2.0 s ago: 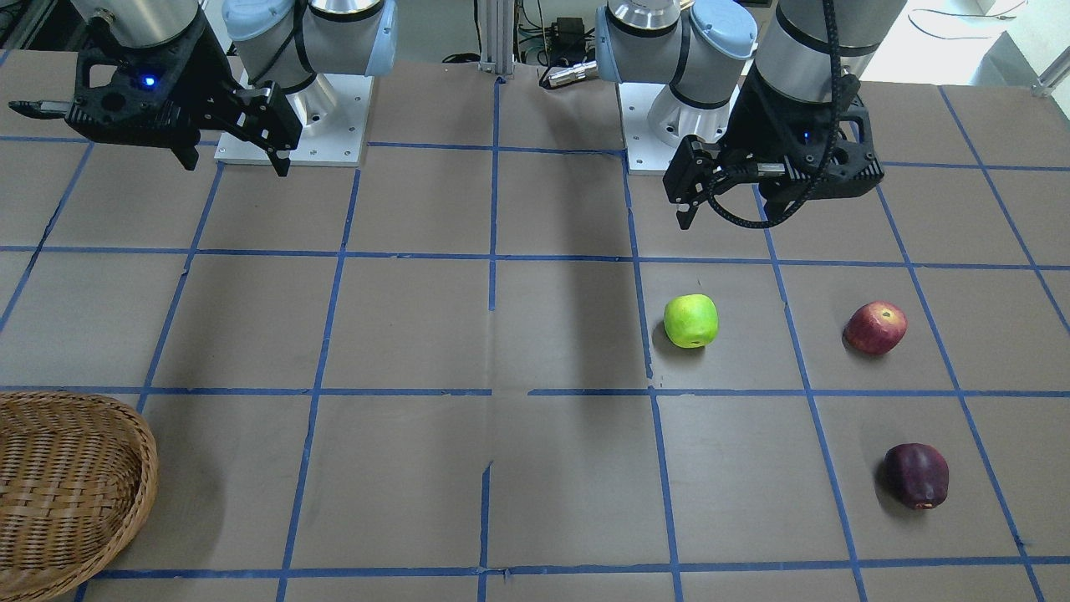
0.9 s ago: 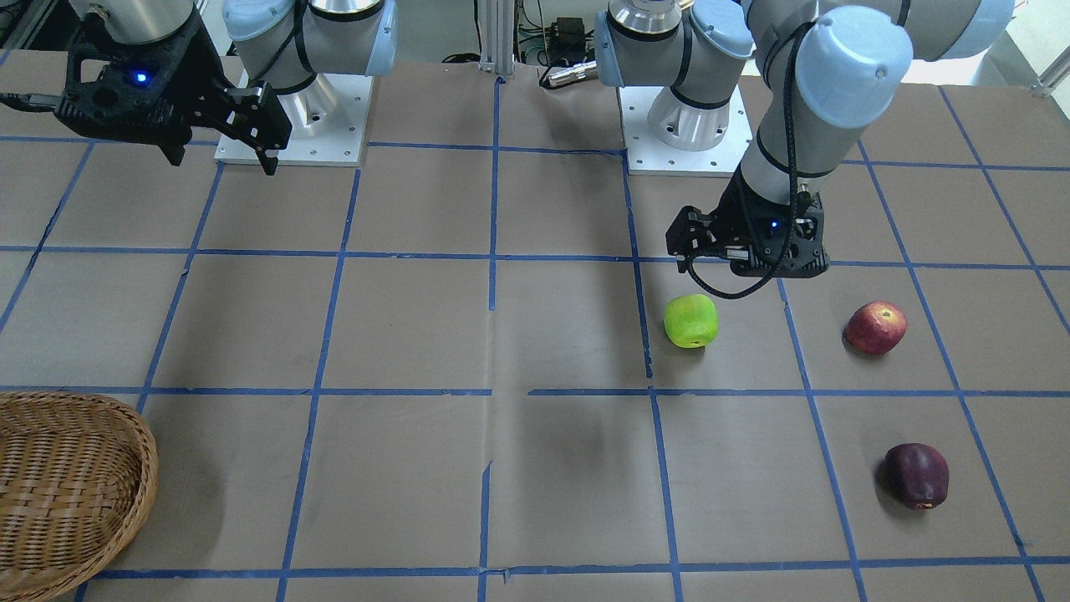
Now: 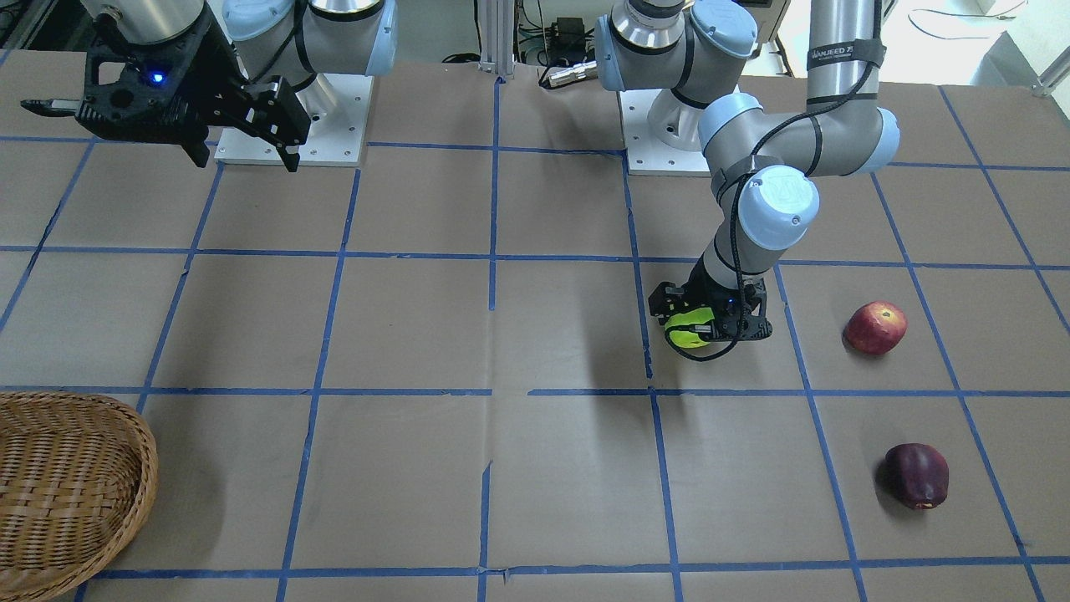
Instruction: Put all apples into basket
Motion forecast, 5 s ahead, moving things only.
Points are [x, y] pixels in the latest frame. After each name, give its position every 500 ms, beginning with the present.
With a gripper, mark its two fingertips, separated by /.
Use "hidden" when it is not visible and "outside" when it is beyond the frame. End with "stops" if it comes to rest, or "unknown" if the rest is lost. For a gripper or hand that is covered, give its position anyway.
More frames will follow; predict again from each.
green apple: [690, 323] [690, 329] [617, 350] [533, 373] [493, 386] [488, 390] [488, 390] [488, 390] [474, 394] [451, 400] [428, 406]
robot's left gripper: [716, 318]/[662, 320] [710, 328]/[664, 331] [649, 336]/[603, 345] [537, 365]/[489, 377] [524, 377]/[469, 391] [595, 371]/[532, 386] [772, 368]/[698, 370] [908, 347]/[834, 341] [952, 324]/[889, 315] [906, 333]/[851, 324] [887, 335]/[835, 326]
robot's right gripper: [294, 168]/[212, 164] [293, 169]/[212, 164] [294, 173]/[212, 167] [296, 178]/[216, 174] [304, 198]/[227, 193] [311, 243]/[235, 240] [398, 283]/[325, 291] [484, 336]/[421, 354] [507, 362]/[447, 382] [517, 371]/[461, 391] [505, 381]/[454, 397]

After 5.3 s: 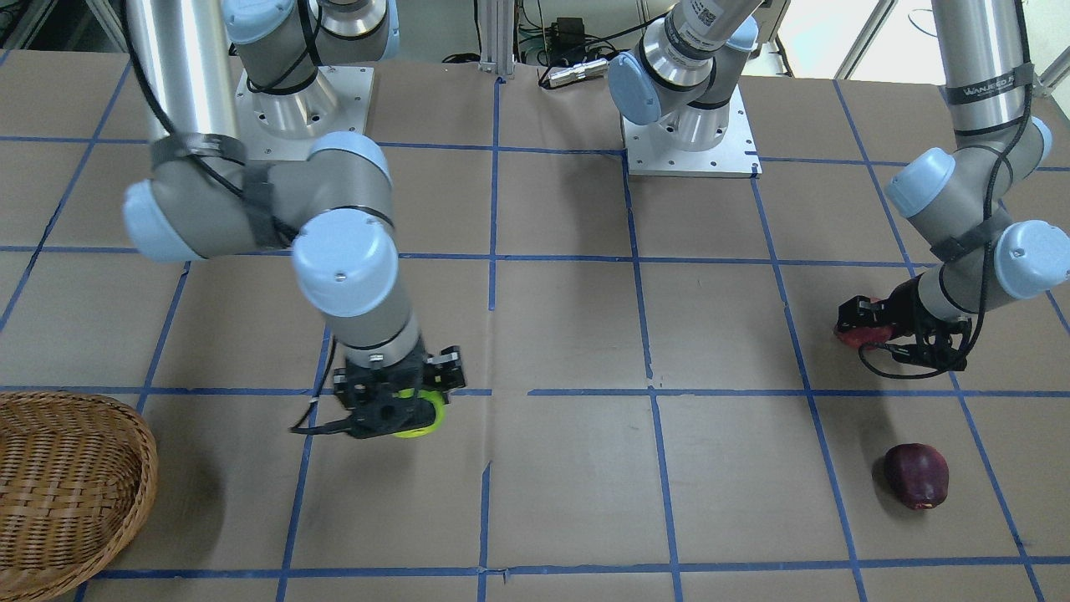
red apple: [868, 326] [788, 342] [709, 358] [623, 367] [536, 373] [488, 376] [488, 376] [488, 376] [488, 377] [489, 379] [473, 385]
dark purple apple: [916, 475] [916, 475] [916, 475] [916, 475] [916, 475] [916, 475] [916, 475] [916, 475] [917, 475] [918, 477] [894, 465]
robot's left gripper: [884, 334]/[838, 326] [866, 350]/[821, 348] [752, 364]/[704, 371] [576, 367]/[531, 383] [517, 365]/[468, 381] [599, 396]/[539, 414] [809, 434]/[743, 438] [951, 463]/[882, 450] [950, 468]/[886, 455] [943, 477]/[881, 465] [936, 473]/[886, 462]
robot's right gripper: [444, 396]/[387, 407] [187, 430]/[118, 423] [22, 452]/outside outside outside outside [188, 423]/[96, 433] [415, 383]/[342, 397] [491, 376]/[427, 389] [513, 365]/[454, 376] [519, 355]/[462, 366]

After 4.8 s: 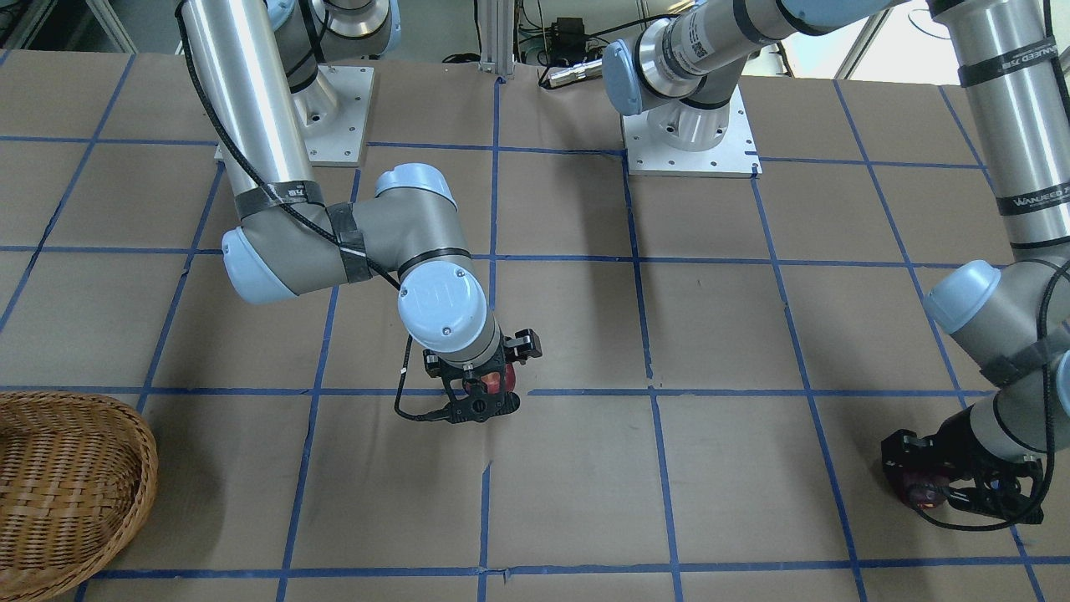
red apple: [490, 380] [440, 397] [390, 413] [233, 434] [40, 457] [16, 479] stops
dark purple apple: [920, 478] [847, 440] [774, 402] [645, 382] [500, 370] [495, 373] stops
robot's left gripper: [940, 477]/[884, 465] [917, 448]/[867, 439] [806, 396]/[759, 394] [635, 375]/[588, 383] [521, 358]/[475, 368] [541, 360]/[481, 371] [640, 276]/[567, 283] [731, 191]/[652, 192] [752, 193]/[673, 195] stops
robot's right gripper: [519, 356]/[461, 367] [520, 367]/[465, 378] [458, 392]/[404, 398] [241, 437]/[178, 430] [78, 449]/[12, 447] [43, 472]/outside [65, 459]/outside [321, 392]/[243, 407] [504, 354]/[442, 374] [538, 351]/[480, 367] [523, 359]/[464, 373]

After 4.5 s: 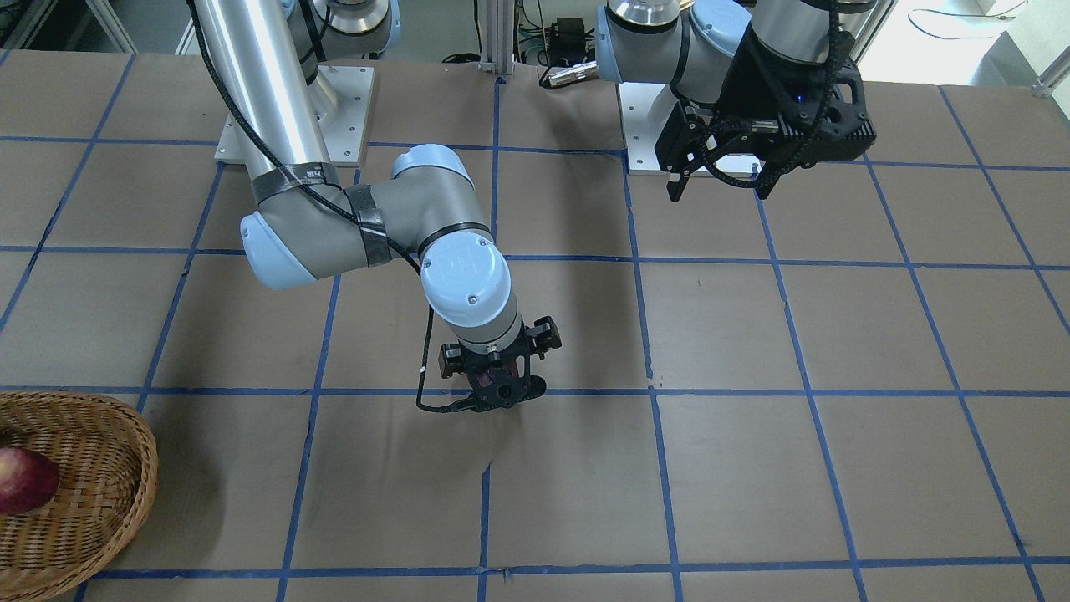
dark purple apple: [492, 373] [491, 375] [477, 381] [434, 395] [391, 409] [209, 437] [51, 465] [50, 485] [48, 505] [47, 521] [48, 519]
robot's right gripper: [536, 352]/[478, 367] [523, 360]/[464, 374] [514, 363]/[455, 376] [503, 373]/[447, 385] [448, 397]/[396, 402] [246, 443]/[184, 437] [58, 456]/outside [50, 476]/outside [73, 480]/[6, 480] [92, 438]/[4, 441] [139, 300]/[49, 300]

